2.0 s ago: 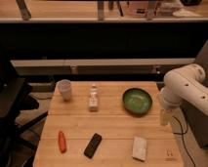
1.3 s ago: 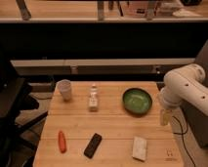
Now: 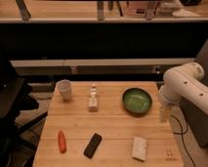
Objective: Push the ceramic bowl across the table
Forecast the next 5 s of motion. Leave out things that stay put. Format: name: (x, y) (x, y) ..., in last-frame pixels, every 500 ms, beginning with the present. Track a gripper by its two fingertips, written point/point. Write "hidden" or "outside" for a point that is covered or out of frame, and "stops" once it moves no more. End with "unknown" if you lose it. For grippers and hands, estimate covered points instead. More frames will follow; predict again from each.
robot's right gripper: (161, 118)/(155, 95) (160, 115)/(155, 92) (160, 110)/(154, 89) (159, 107)/(154, 87) (161, 104)/(157, 87) (160, 98)/(159, 93) (160, 97)/(160, 95) (160, 98)/(160, 96) (160, 99)/(159, 98) (159, 100)/(159, 98) (157, 100)/(157, 98)

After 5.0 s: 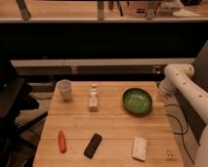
green ceramic bowl: (137, 101) (137, 101) (137, 101) (137, 101) (137, 101) (137, 101) (137, 101) (137, 102) (138, 104) (138, 106) (137, 108)
robot's right gripper: (157, 100)/(157, 98) (155, 100)/(155, 98) (152, 99)/(152, 98) (150, 100)/(150, 98) (148, 101)/(148, 100) (146, 103)/(146, 102) (145, 106)/(144, 104) (143, 109)/(142, 108) (139, 113)/(139, 111) (136, 115)/(135, 114) (133, 118)/(132, 117)

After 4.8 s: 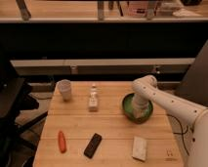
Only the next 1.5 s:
green ceramic bowl: (137, 107) (137, 109) (137, 113) (137, 116)
robot's right gripper: (135, 117)/(134, 116) (134, 119)/(132, 118) (129, 121)/(128, 120) (128, 121)/(127, 120)

